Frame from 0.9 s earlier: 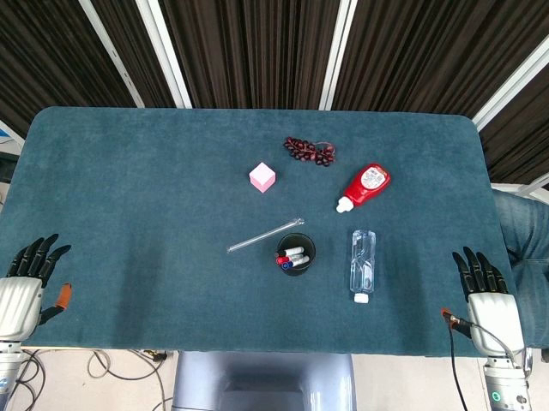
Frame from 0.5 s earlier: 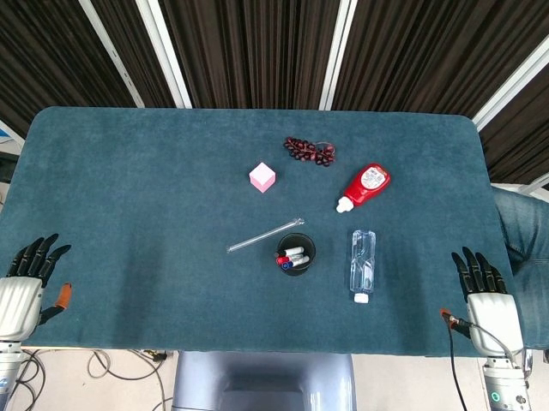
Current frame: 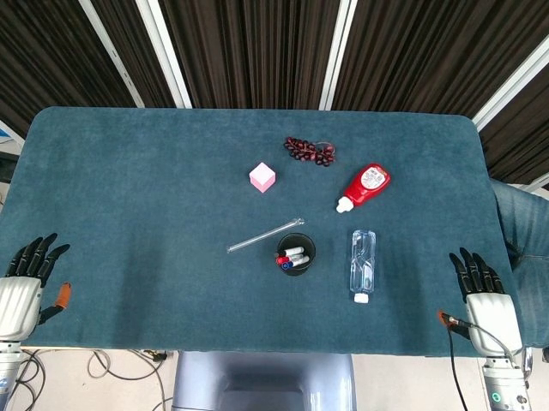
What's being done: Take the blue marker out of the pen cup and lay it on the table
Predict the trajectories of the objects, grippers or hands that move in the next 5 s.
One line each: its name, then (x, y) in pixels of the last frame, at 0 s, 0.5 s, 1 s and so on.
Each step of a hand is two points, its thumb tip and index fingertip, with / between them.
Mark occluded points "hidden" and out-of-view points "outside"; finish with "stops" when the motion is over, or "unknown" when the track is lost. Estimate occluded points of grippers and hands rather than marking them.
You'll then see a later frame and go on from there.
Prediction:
blue marker: (296, 262) (296, 262) (296, 262) (296, 262) (296, 262) (296, 262) (296, 262) (295, 262) (294, 261) (294, 260) (302, 244)
right hand: (439, 313)/(450, 254) (412, 313)/(429, 251) (360, 301)/(367, 254) (323, 287)/(325, 252) (301, 281)/(302, 254) (293, 274)/(292, 256) (288, 271)/(287, 258) (286, 271)/(287, 259) (284, 268)/(286, 258) (283, 265)/(284, 255) (297, 245)/(300, 235)

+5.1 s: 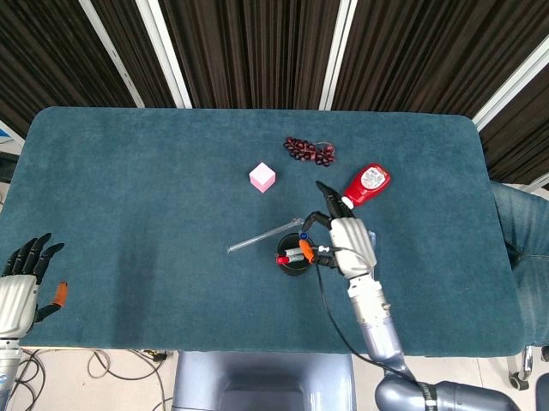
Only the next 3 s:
blue marker: (305, 241) (335, 223) (339, 242) (336, 248) (320, 276) stops
right hand: (301, 241)/(304, 230) (333, 223)/(337, 212) (337, 243)/(341, 233) (339, 249)/(352, 214) (352, 247)/(371, 197) (381, 254)/(398, 199) (424, 294)/(437, 236)

